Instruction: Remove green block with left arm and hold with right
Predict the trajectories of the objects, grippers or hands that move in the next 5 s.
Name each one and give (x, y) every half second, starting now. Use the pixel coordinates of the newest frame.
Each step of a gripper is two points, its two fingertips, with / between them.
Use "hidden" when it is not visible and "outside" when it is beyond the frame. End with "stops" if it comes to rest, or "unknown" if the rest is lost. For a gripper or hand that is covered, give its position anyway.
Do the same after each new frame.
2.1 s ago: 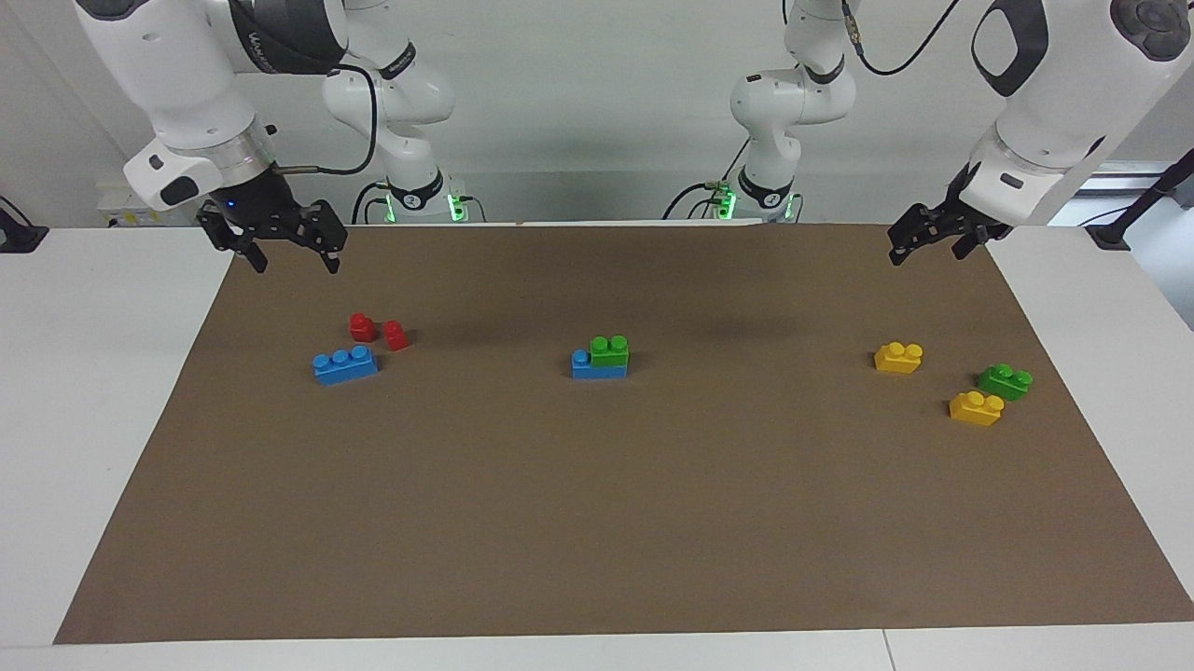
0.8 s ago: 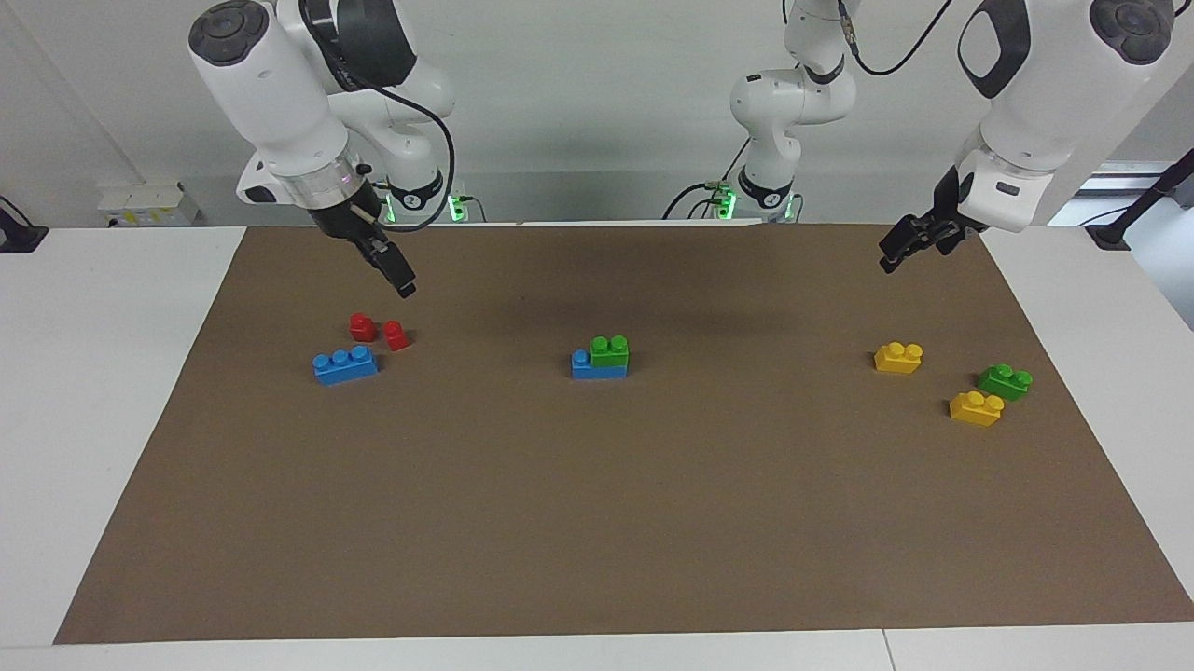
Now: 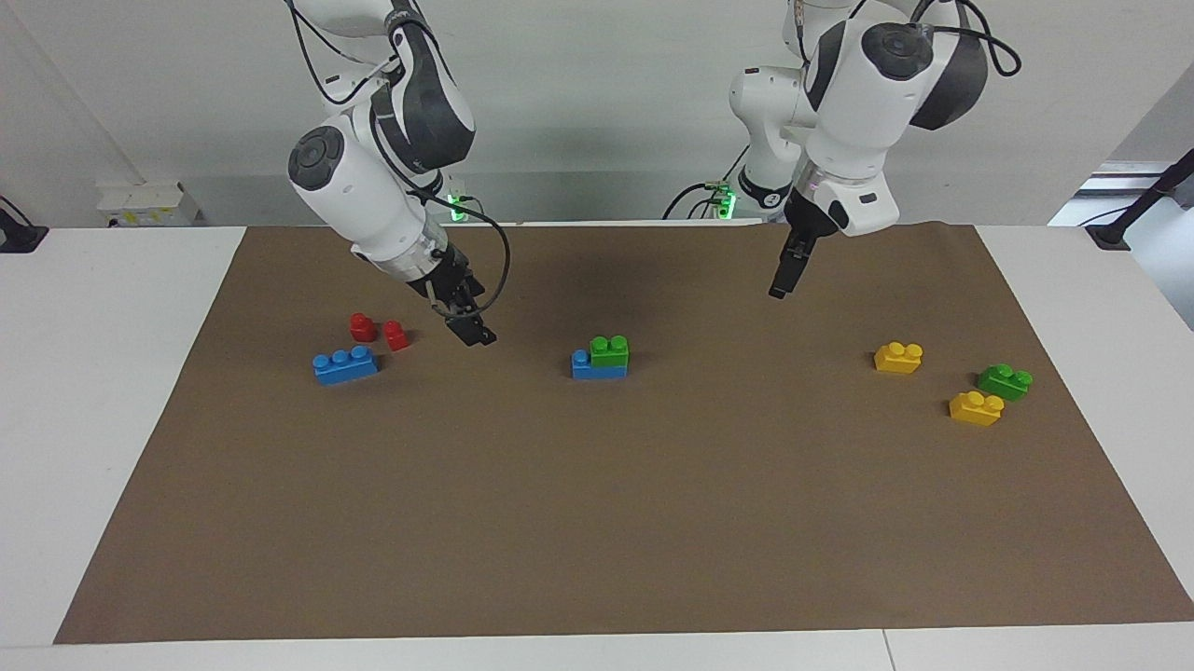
green block: (608, 350) (608, 350) (608, 350) (608, 350) (608, 350) (608, 350) (608, 350) (608, 350) (606, 348) (605, 347) (636, 337)
robot's left gripper: (781, 295)/(794, 254) (713, 297)/(709, 255) (662, 331)/(651, 290) (654, 357)/(639, 317) (646, 376)/(632, 335) (630, 376)/(616, 336) (626, 375)/(612, 335) (625, 374)/(612, 334) (618, 368)/(610, 340) (613, 362)/(609, 347) (644, 349)/(639, 334)
robot's right gripper: (480, 295)/(490, 340) (513, 312)/(516, 357) (538, 324)/(540, 366) (546, 326)/(549, 368) (566, 337)/(568, 377) (578, 345)/(579, 384) (578, 347)/(581, 382) (579, 362)/(581, 376) stops

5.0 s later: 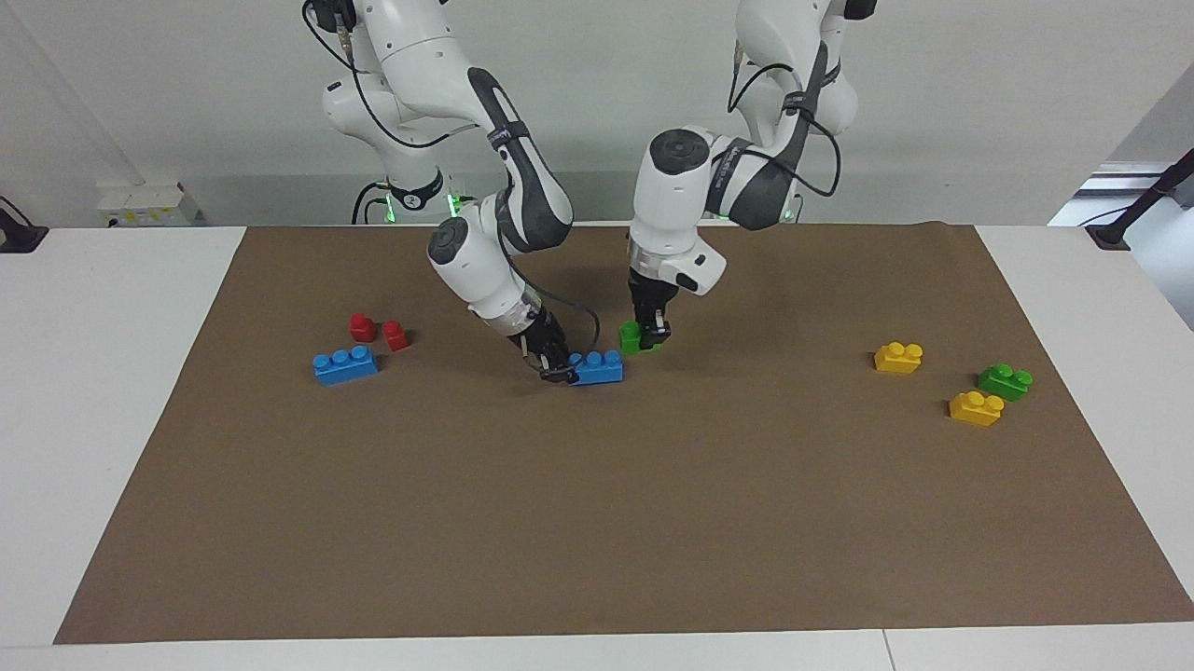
green block: (636, 337) (748, 335) (849, 349) (891, 371) (899, 402) (895, 417) stops
long blue block: (595, 367) (537, 378) (448, 392) (401, 397) stops
robot's left gripper: (645, 349)/(640, 334) (764, 345)/(759, 328) (874, 357)/(871, 341) (903, 384)/(904, 369) (909, 418)/(909, 403) (903, 431)/(906, 416) (904, 440)/(915, 405) (917, 412)/(936, 376) (912, 350)/(953, 323) (907, 281)/(962, 268) (900, 250)/(957, 240)
robot's right gripper: (574, 367)/(576, 381) (530, 378)/(531, 394) (419, 395)/(418, 412) (377, 397)/(375, 413) (381, 392)/(379, 409) (383, 394)/(382, 410) (374, 394)/(372, 417) (358, 373)/(350, 417) (319, 338)/(322, 378) (295, 317)/(335, 339) (274, 295)/(340, 294)

